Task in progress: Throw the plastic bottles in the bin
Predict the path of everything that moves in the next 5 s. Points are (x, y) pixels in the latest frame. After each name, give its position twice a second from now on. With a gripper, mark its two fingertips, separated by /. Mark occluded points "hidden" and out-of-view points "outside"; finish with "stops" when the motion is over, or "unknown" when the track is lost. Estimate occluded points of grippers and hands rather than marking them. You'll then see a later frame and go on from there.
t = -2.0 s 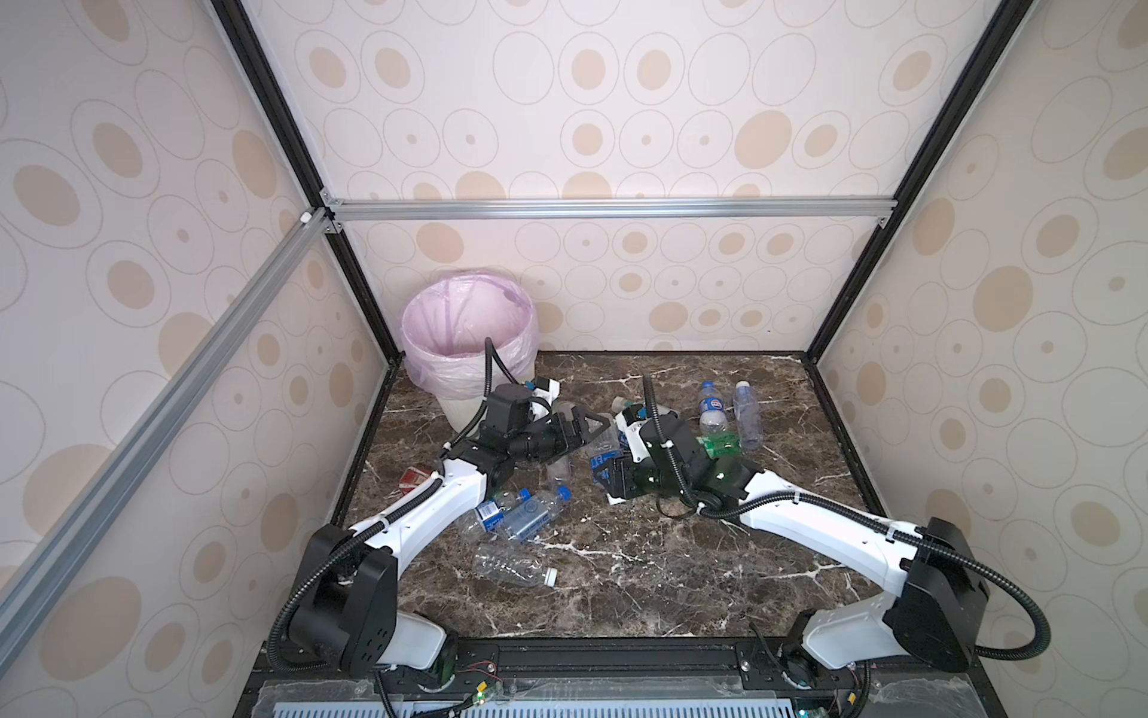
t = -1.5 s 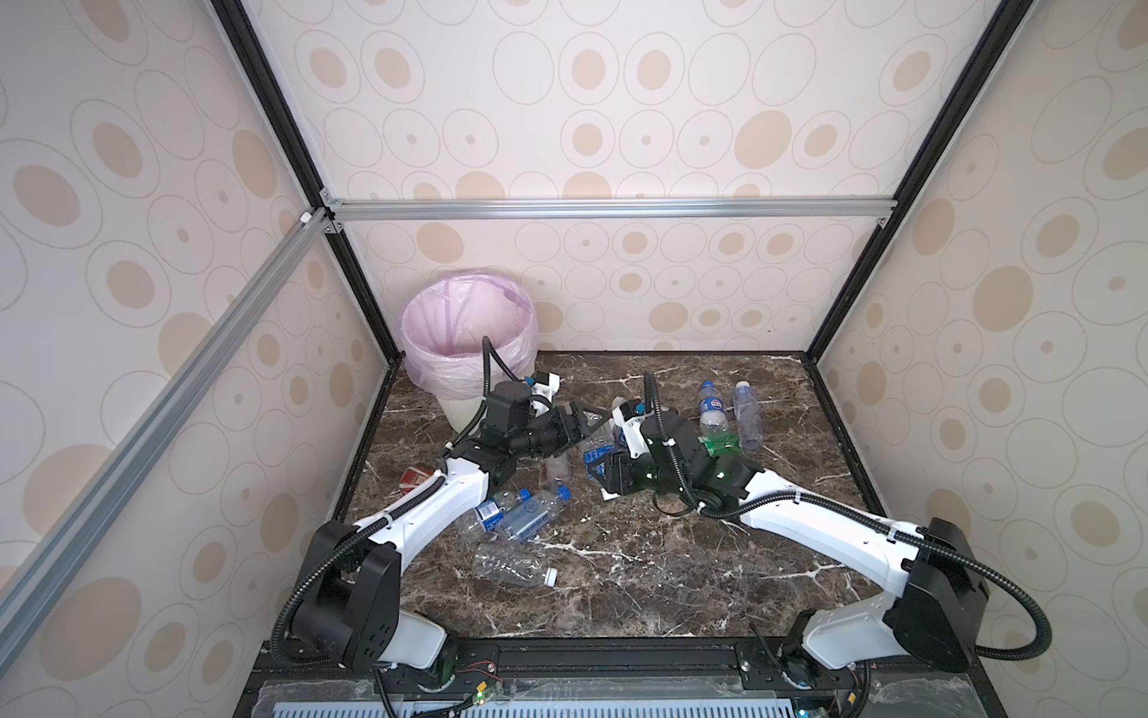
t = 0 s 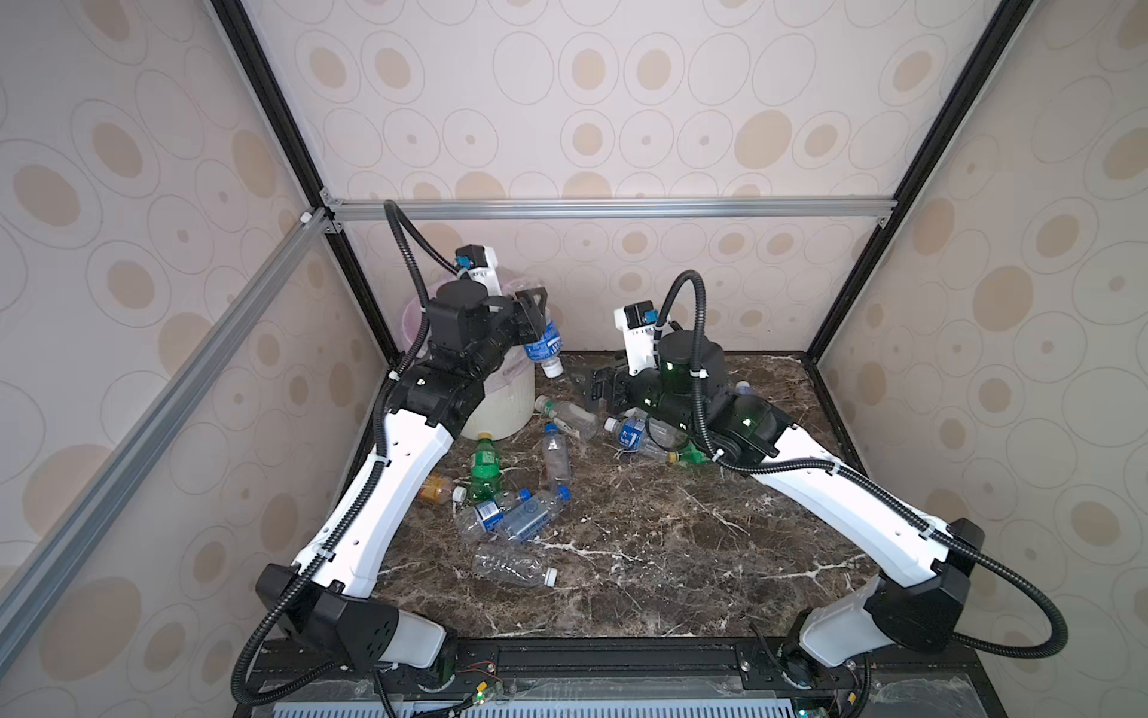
blue-label water bottle with white cap: (540, 332) (466, 262) (481, 337) hidden hidden hidden hidden hidden hidden hidden hidden
left gripper: (545, 296)/(540, 325) (475, 235)/(484, 271) (511, 271)/(515, 302) (514, 270)/(518, 305) (539, 303)/(541, 338) (572, 359)/(572, 395) (581, 416)/(581, 447) (588, 439)/(586, 467) (599, 450)/(595, 475) (622, 449)/(616, 476) (616, 426)/(610, 454)
right gripper: (590, 373)/(594, 407) (569, 354)/(570, 390) (569, 364)/(572, 398) (572, 376)/(575, 412) (586, 399)/(589, 433) (612, 427)/(615, 461) (632, 446)/(635, 478) (635, 451)/(638, 482) (643, 450)/(646, 481) (652, 449)/(656, 479) (656, 449)/(659, 480)

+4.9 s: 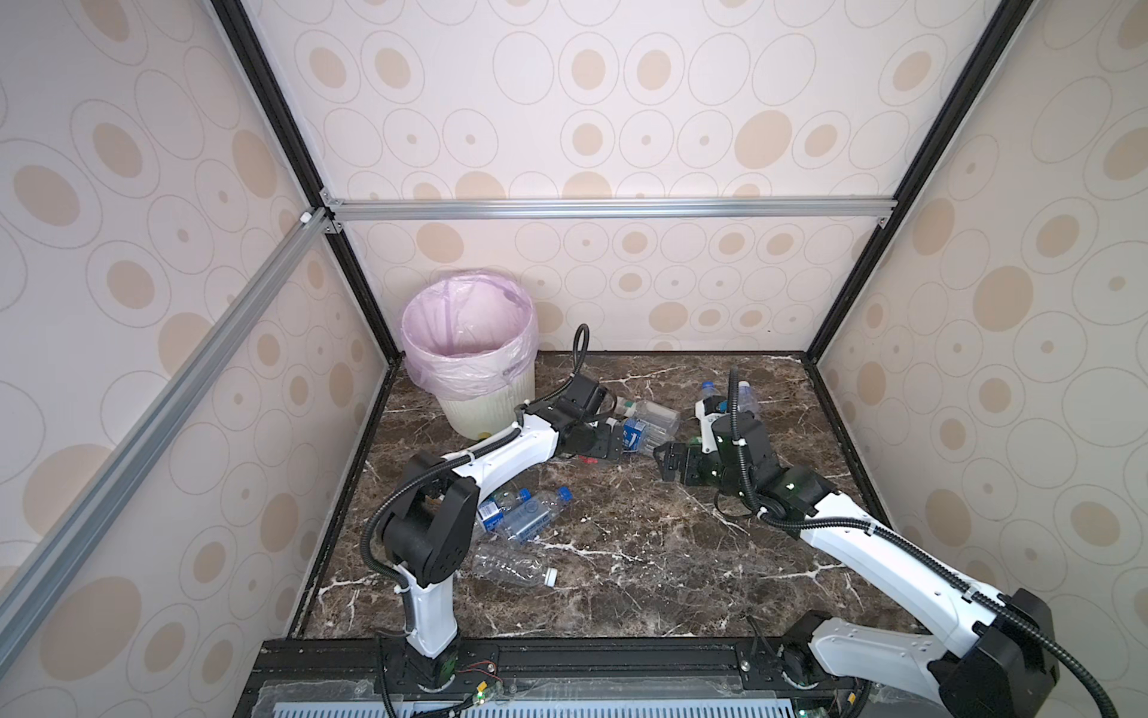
clear unlabelled bottle with white cap: (513, 567) (513, 567) (513, 567) (513, 567) (516, 566) (524, 564) (535, 558) (560, 531) (573, 511) stops
clear bluish bottle with blue cap: (533, 515) (533, 515) (533, 515) (533, 515) (537, 513) (542, 506) (551, 488) (565, 467) (570, 459) stops
square bottle with blue cap and red flower: (576, 445) (576, 445) (576, 445) (576, 445) (576, 445) (576, 445) (576, 445) (581, 429) (588, 420) stops
clear bottle with green neck band: hidden (567, 415) (567, 413) (567, 413) (567, 413) (567, 413) (567, 413) (569, 404) (570, 391) stops
left gripper: (622, 429)/(617, 458) (588, 413)/(583, 442) (528, 486)/(510, 504) (491, 552)/(465, 545) (489, 575)/(461, 558) (497, 574)/(472, 558) (511, 562)/(488, 547) (543, 540)/(520, 526) (580, 468)/(567, 489) (550, 454)/(550, 476) (539, 451)/(545, 472)
right gripper: (657, 449)/(660, 479) (653, 452)/(657, 485) (640, 455)/(644, 486) (634, 456)/(637, 486) (631, 457)/(635, 488) (630, 458)/(633, 490) (631, 458)/(635, 492) (640, 467)/(644, 499) (636, 486)/(641, 517) (597, 509)/(607, 536) (575, 522)/(587, 546)

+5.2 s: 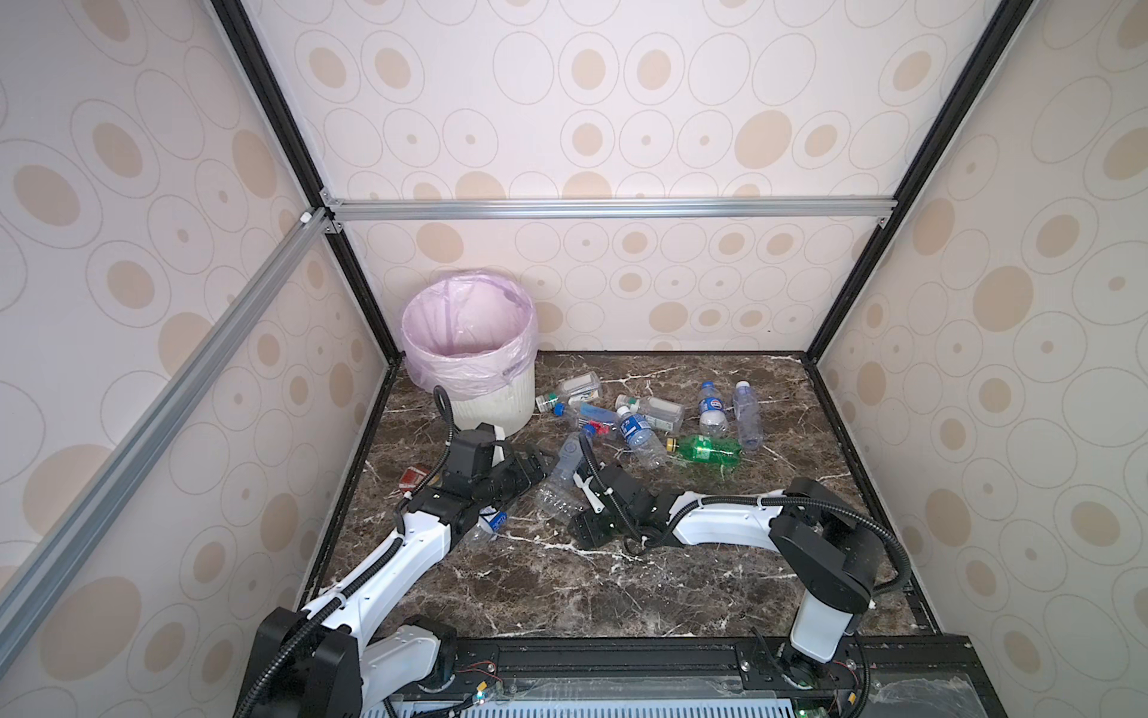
clear unlabelled bottle with white cap: (567, 510) (567, 509) (569, 506) (570, 503) (572, 494) (574, 479) (572, 465) (569, 452) (566, 440) (554, 409) (525, 344)
left gripper: (540, 452)/(545, 474) (538, 452)/(543, 473) (539, 451)/(545, 472) (540, 451)/(545, 472) (541, 446)/(547, 467) (542, 438)/(550, 459) (544, 426)/(553, 447) (546, 414)/(557, 436) (559, 410)/(553, 429) (550, 379)/(545, 401) (524, 313)/(527, 341)
right gripper: (570, 524)/(583, 547) (574, 525)/(584, 547) (578, 523)/(589, 543) (580, 521)/(591, 539) (582, 512)/(593, 530) (583, 498)/(595, 516) (580, 485)/(593, 503) (575, 475)/(591, 493) (571, 470)/(588, 493) (569, 460)/(588, 489) (568, 421)/(583, 452)

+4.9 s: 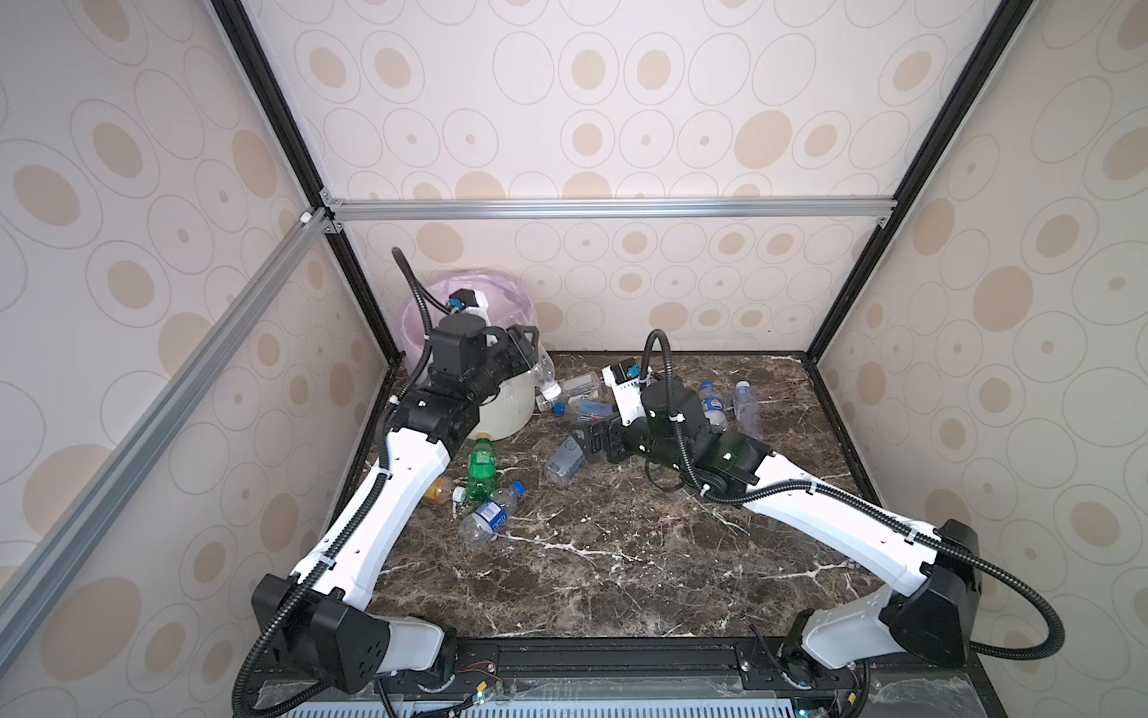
clear unlabelled bottle with white cap: (536, 363) (479, 271) (465, 262) hidden hidden hidden hidden hidden hidden hidden hidden
left gripper: (535, 330)/(535, 355) (484, 246)/(495, 284) (476, 244)/(489, 283) (481, 256)/(496, 294) (421, 325)/(437, 351) (405, 413)/(406, 442) (417, 440)/(407, 472) (431, 451)/(414, 486) (440, 459)/(418, 493) (441, 462)/(419, 491) (436, 454)/(417, 482)
right gripper: (572, 431)/(588, 461) (553, 381)/(560, 413) (560, 375)/(566, 408) (555, 392)/(565, 422) (566, 412)/(577, 443) (570, 425)/(582, 454) (569, 430)/(582, 459) (566, 434)/(582, 463) (563, 437)/(580, 466) (559, 439)/(577, 468) (550, 446)/(568, 475)

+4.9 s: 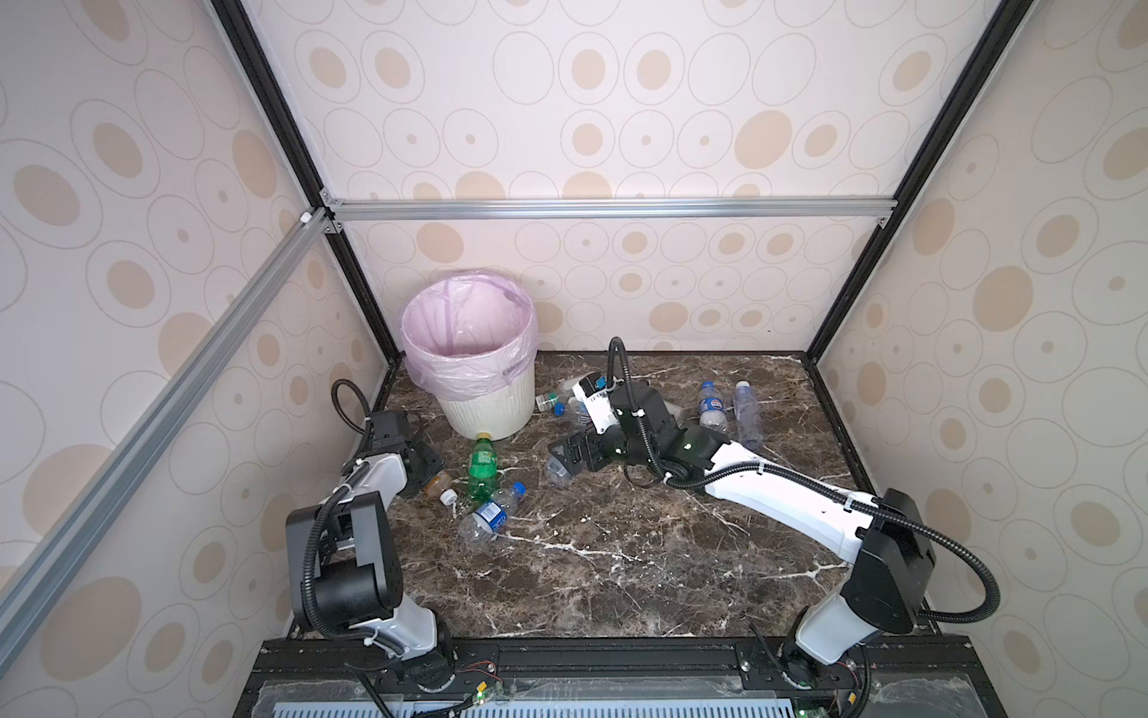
orange bottle with red label: (425, 474) (422, 458) (414, 379) (398, 267) (465, 305) hidden hidden hidden hidden hidden hidden
left gripper: (438, 458)/(418, 485) (430, 442)/(413, 470) (425, 368)/(409, 395) (411, 258)/(395, 296) (468, 258)/(481, 291) (495, 263)/(505, 300) (502, 307)/(507, 345) (498, 384)/(503, 421) (495, 416)/(501, 452) (493, 436)/(500, 470) (491, 452)/(499, 485)

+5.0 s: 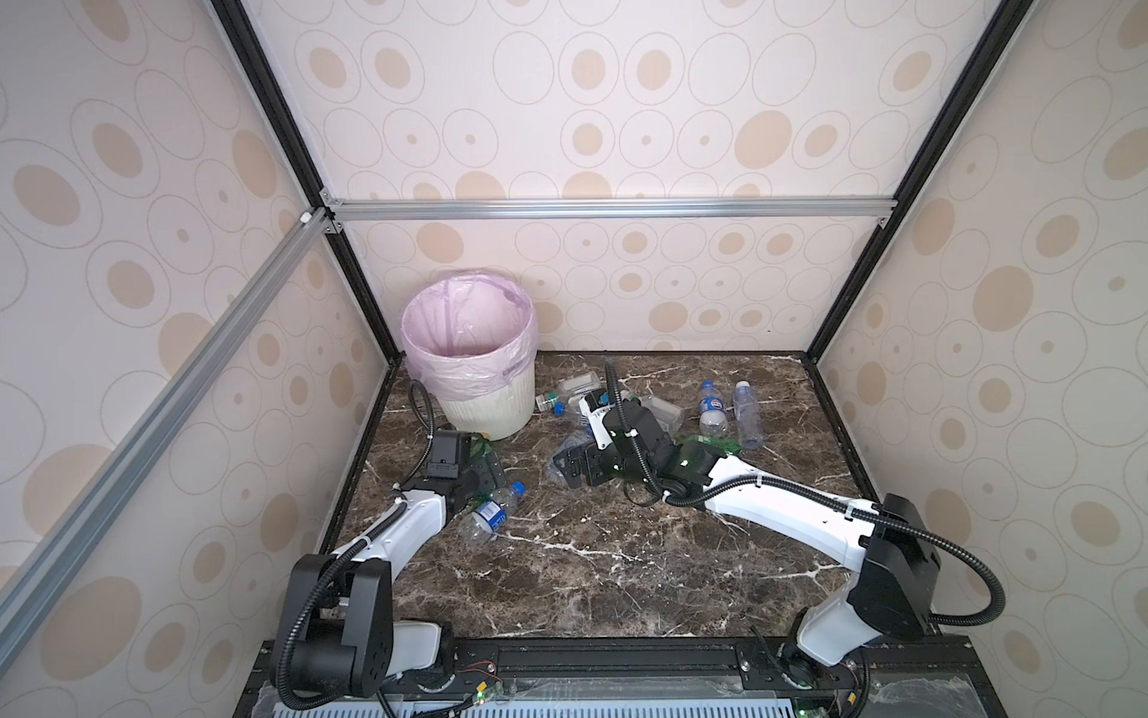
green bottle with yellow cap: (483, 468) (483, 468) (482, 468) (478, 468) (466, 463) (447, 429) (411, 357) (429, 301) (453, 299) (474, 347) (476, 347)
left gripper: (491, 452)/(499, 485) (492, 460)/(495, 488) (493, 467)/(489, 492) (491, 468)/(481, 492) (479, 465)/(466, 490) (465, 441)/(450, 467) (438, 380)/(425, 409) (452, 322)/(441, 352) (463, 287)/(463, 320) (472, 310)/(485, 345) (485, 366)/(494, 401)
right gripper: (553, 458)/(570, 486) (551, 460)/(567, 488) (551, 460)/(567, 488) (550, 460)/(567, 488) (549, 459)/(565, 488) (540, 442)/(556, 470) (518, 407)/(538, 440) (524, 409)/(544, 441) (529, 411)/(548, 444) (533, 417)/(552, 449) (540, 424)/(559, 456)

